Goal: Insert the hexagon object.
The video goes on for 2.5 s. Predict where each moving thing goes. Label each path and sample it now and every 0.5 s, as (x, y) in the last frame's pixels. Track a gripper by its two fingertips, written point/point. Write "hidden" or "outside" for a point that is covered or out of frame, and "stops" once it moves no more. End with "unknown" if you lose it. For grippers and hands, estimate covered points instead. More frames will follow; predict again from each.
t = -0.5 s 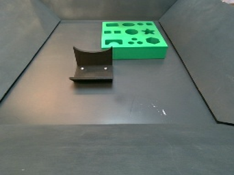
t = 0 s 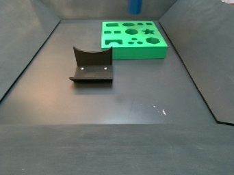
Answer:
blue hexagonal peg: (135, 4) (139, 10) (154, 15) (157, 18) (155, 19) (164, 20)
green shape-hole block: (133, 39) (133, 39) (133, 39) (133, 39) (133, 39) (138, 41)
robot gripper: outside outside (147, 0)/(166, 3) (149, 6)/(169, 8) (147, 7)/(167, 9) (156, 10)/(175, 12)

